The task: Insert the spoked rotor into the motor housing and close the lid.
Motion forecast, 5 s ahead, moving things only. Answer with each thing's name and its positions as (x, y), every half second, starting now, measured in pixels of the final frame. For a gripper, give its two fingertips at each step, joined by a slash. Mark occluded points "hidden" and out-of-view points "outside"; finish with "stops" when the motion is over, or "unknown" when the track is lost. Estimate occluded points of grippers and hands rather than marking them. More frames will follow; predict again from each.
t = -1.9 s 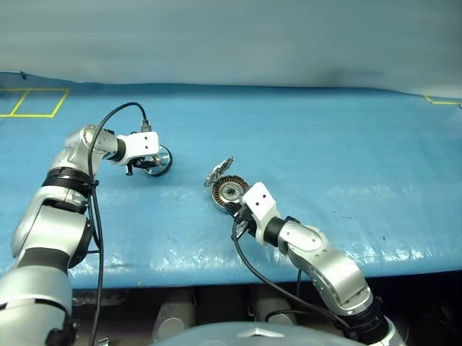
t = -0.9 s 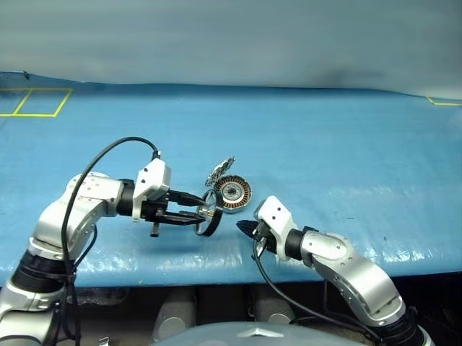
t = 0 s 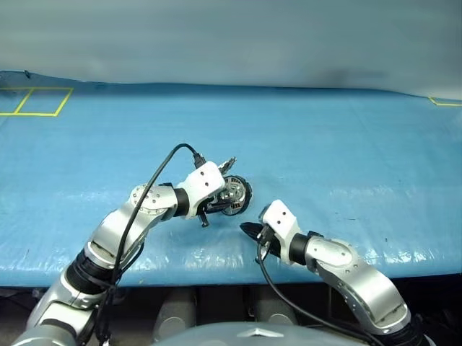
spoked rotor: (235, 196) (237, 194) (238, 192) (236, 189) (234, 187) (232, 185) (232, 188) (233, 190) (234, 192) (236, 192) (238, 192)
left gripper: (232, 197)/(232, 204) (234, 194)/(234, 201) (237, 192)/(235, 198) (235, 189)/(234, 195) (233, 187)/(233, 193) (232, 186)/(231, 192) (230, 187)/(228, 193) (228, 188)/(226, 194) (226, 189)/(223, 195) (216, 180)/(214, 185) (203, 168)/(204, 171)
right gripper: (240, 226)/(241, 224) (247, 222)/(249, 219) (255, 217)/(256, 215) (257, 215)/(259, 213) (256, 216)/(258, 214) (256, 218)/(257, 216) (255, 218)/(257, 216) (254, 219)/(256, 216) (254, 219)/(256, 216) (252, 211)/(253, 208) (249, 200)/(250, 198)

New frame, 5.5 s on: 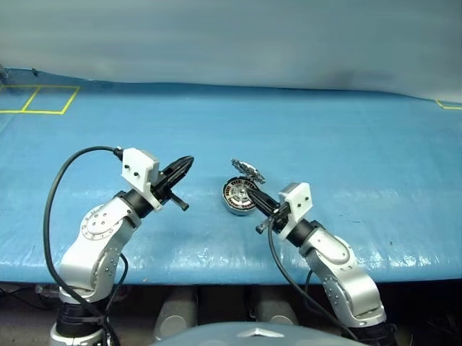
left gripper: (191, 156)/(193, 158) (188, 159)/(191, 161) (210, 193)/(212, 195) (214, 199)/(217, 201) (215, 201)/(217, 203) (215, 203)/(217, 205) (214, 204)/(217, 206) (209, 207)/(211, 209) (211, 205)/(213, 207) stops
right gripper: (245, 190)/(248, 187) (229, 188)/(231, 186) (249, 206)/(250, 203) (277, 188)/(278, 186) (251, 156)/(253, 154) (231, 173)/(233, 171) (219, 203)/(221, 200) (228, 195)/(233, 189) (212, 194)/(240, 177) (220, 187)/(245, 183) (222, 190)/(246, 184)

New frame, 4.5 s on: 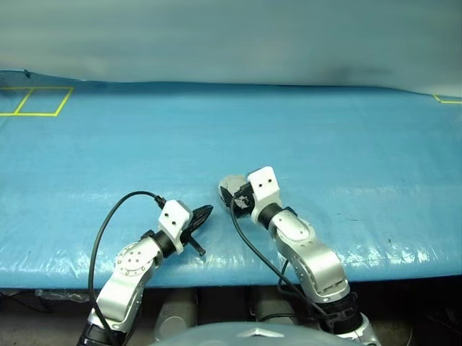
left gripper: (212, 205)/(214, 207) (212, 205)/(214, 207) (211, 205)/(213, 207) (211, 205)/(214, 207) (212, 205)/(214, 207) (212, 205)/(214, 207) (212, 206)/(214, 208) (212, 207)/(214, 209) (212, 207)/(214, 209) (196, 184)/(198, 185) (216, 174)/(214, 176)
right gripper: (220, 187)/(245, 183) (222, 190)/(246, 184) (224, 191)/(244, 181) (224, 193)/(245, 180) stops

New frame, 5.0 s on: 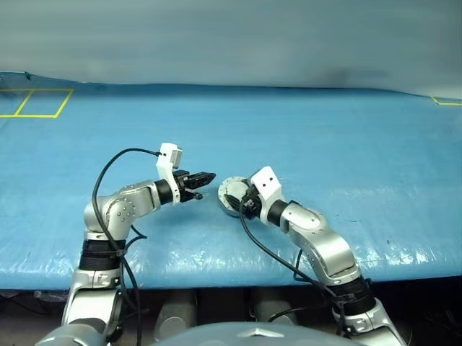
round motor housing with hinged lid: (238, 196) (239, 196) (240, 197) (241, 197) (241, 197) (239, 197) (238, 196) (237, 196) (235, 177) (223, 164) (211, 167)
left gripper: (216, 174)/(214, 176) (222, 181)/(220, 183) (228, 188)/(225, 191) (230, 190)/(226, 193) (229, 190)/(226, 193) (227, 190)/(224, 193) (225, 190)/(222, 193) (213, 176)/(210, 180) (199, 174)/(197, 185) (195, 173)/(197, 190) (199, 170)/(204, 189)
right gripper: (224, 195)/(242, 180) (224, 197)/(245, 181) (223, 200)/(248, 182) (238, 201)/(259, 194) (247, 202)/(259, 207) (245, 202)/(253, 209) (243, 202)/(248, 211) (242, 201)/(245, 212) (241, 185)/(243, 195) (229, 172)/(234, 182) (219, 175)/(224, 187)

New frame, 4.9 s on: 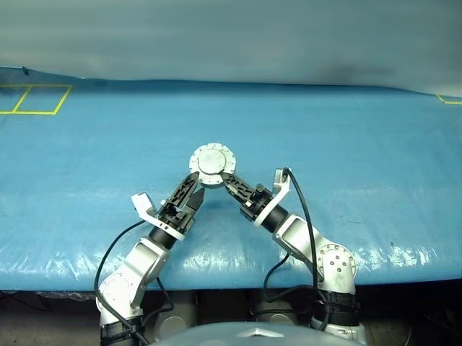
round motor housing with hinged lid: (212, 165) (205, 176) (194, 170) (182, 165) (170, 155) (170, 153) (170, 151) (173, 150) stops
left gripper: (199, 172)/(204, 187) (200, 166)/(203, 193) (192, 160)/(194, 185) (184, 154)/(185, 176) (175, 147)/(174, 167) (172, 156)/(168, 174) (170, 165)/(163, 182) (163, 180)/(169, 193) (155, 194)/(184, 205) (150, 194)/(179, 204) (150, 193)/(179, 203)
right gripper: (220, 173)/(225, 185) (214, 183)/(219, 196) (214, 199)/(225, 199) (214, 216)/(230, 202) (217, 226)/(238, 204) (219, 226)/(240, 203) (220, 225)/(241, 203) (225, 218)/(247, 198) (233, 205)/(258, 189) (233, 211)/(258, 195) (233, 213)/(258, 197)

